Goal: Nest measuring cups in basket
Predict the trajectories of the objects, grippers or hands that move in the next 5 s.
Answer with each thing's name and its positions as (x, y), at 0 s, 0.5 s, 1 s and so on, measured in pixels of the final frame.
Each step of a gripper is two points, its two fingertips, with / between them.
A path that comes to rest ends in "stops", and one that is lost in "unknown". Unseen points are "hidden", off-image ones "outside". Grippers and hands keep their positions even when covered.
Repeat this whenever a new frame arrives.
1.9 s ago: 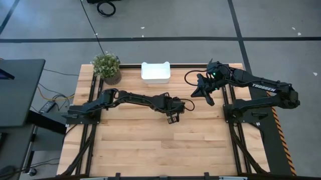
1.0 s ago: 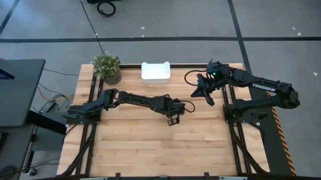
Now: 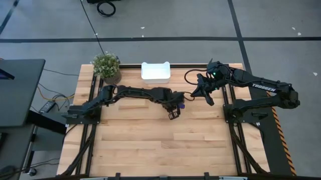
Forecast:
robot's left gripper: (172, 109)/(172, 110) (170, 107)/(171, 110) (169, 107)/(171, 110) (170, 96)/(171, 99) (160, 85)/(162, 88) (151, 87)/(153, 90) (145, 88)/(148, 91) (138, 87)/(141, 90) stops
robot's right gripper: (191, 97)/(190, 96) (191, 97)/(190, 96) (190, 95)/(190, 94) (189, 94)/(189, 94) (187, 92)/(187, 91) (180, 92)/(180, 91) (178, 88)/(180, 84) (176, 97)/(178, 94) (174, 106)/(177, 104) stops

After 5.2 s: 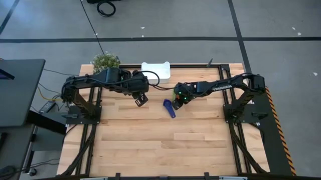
robot's left gripper: (138, 87)/(141, 91) (138, 87)/(141, 91) (137, 87)/(140, 91) (135, 88)/(137, 91) (131, 86)/(133, 90) (125, 84)/(127, 87) (122, 78)/(125, 82) (112, 73)/(115, 76) (107, 71)/(109, 75) stops
robot's right gripper: (175, 104)/(178, 102) (172, 103)/(176, 101) (173, 111)/(175, 109) (174, 107)/(174, 107) (170, 106)/(173, 104) (161, 98)/(163, 95) (167, 93)/(170, 91) (186, 84)/(192, 83) (179, 99)/(185, 99) (170, 100)/(176, 99) (168, 99)/(174, 98)

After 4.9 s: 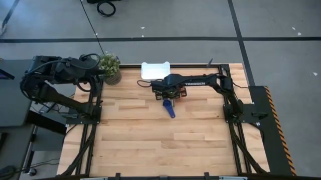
blue measuring cup: (169, 108) (169, 108) (169, 108) (169, 108) (168, 108) (165, 109) (165, 109) (165, 110) (162, 112) stops
green and orange nested measuring cups: (178, 94) (178, 94) (178, 94) (178, 94) (175, 95) (173, 95) (173, 95) (172, 94) (164, 96) (153, 98) (150, 97)
robot's left gripper: (106, 73)/(108, 77) (106, 73)/(108, 77) (106, 73)/(108, 77) (106, 73)/(108, 77) (106, 73)/(108, 77) (106, 73)/(108, 77) (106, 73)/(108, 77) (106, 73)/(108, 77) (105, 72)/(107, 76) (100, 71)/(102, 75) (99, 71)/(101, 75)
robot's right gripper: (167, 98)/(173, 98) (170, 99)/(176, 99) (171, 101)/(177, 101) (171, 102)/(176, 102) (170, 102)/(176, 101) (169, 101)/(174, 100) (169, 100)/(174, 99) (170, 100)/(172, 100) (161, 105)/(163, 105) (149, 108)/(151, 107) (143, 103)/(143, 103)

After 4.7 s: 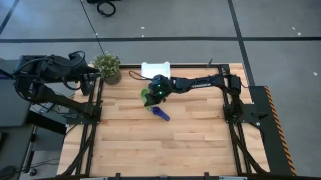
green and orange nested measuring cups: (148, 97) (151, 97) (154, 97) (157, 99) stops
robot's left gripper: (99, 71)/(101, 75) (100, 71)/(101, 75) (101, 71)/(103, 75) (101, 71)/(103, 75) (101, 71)/(103, 75) (101, 71)/(103, 75) (101, 71)/(103, 75) (101, 71)/(103, 75) (101, 71)/(103, 75) (107, 73)/(110, 77) (119, 82)/(121, 85)
robot's right gripper: (144, 106)/(146, 106) (145, 104)/(146, 104) (150, 104)/(151, 105) (153, 105)/(154, 106) (153, 106)/(156, 108) (152, 106)/(156, 108) (153, 107)/(156, 109) (155, 102)/(159, 104) (165, 102)/(169, 103) (176, 100)/(180, 98) (177, 105)/(179, 102)

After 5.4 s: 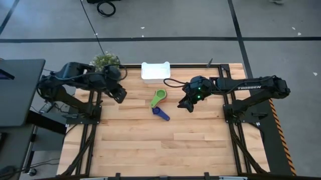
robot's right gripper: (177, 107)/(179, 103) (172, 113)/(174, 109) (166, 113)/(168, 108) (162, 116)/(164, 112) (162, 118)/(164, 114) (163, 116)/(163, 115) (162, 116)/(164, 112) (161, 114)/(163, 110) (161, 115)/(163, 111) (155, 117)/(156, 113) (155, 117)/(156, 112)

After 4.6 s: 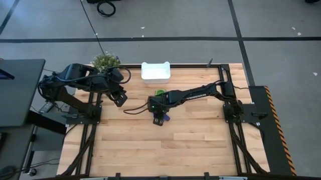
blue measuring cup: (160, 114) (160, 114) (160, 114) (161, 114) (163, 114) (167, 118) (170, 115) (170, 108) (166, 100) (161, 92) (159, 101)
robot's left gripper: (123, 89)/(126, 92) (123, 89)/(126, 92) (123, 89)/(126, 92) (123, 89)/(126, 92) (123, 89)/(126, 92) (123, 89)/(126, 92) (123, 91)/(125, 94) (121, 83)/(124, 86) (111, 68)/(114, 72) (101, 60)/(103, 64) (100, 60)/(103, 64)
robot's right gripper: (155, 117)/(156, 113) (155, 117)/(156, 112) (156, 117)/(156, 112) (156, 117)/(156, 112) (158, 118)/(159, 113) (159, 118)/(159, 118) (167, 123)/(167, 123) (164, 107)/(164, 107) (162, 93)/(163, 93) (160, 86)/(161, 86) (157, 97)/(157, 97)

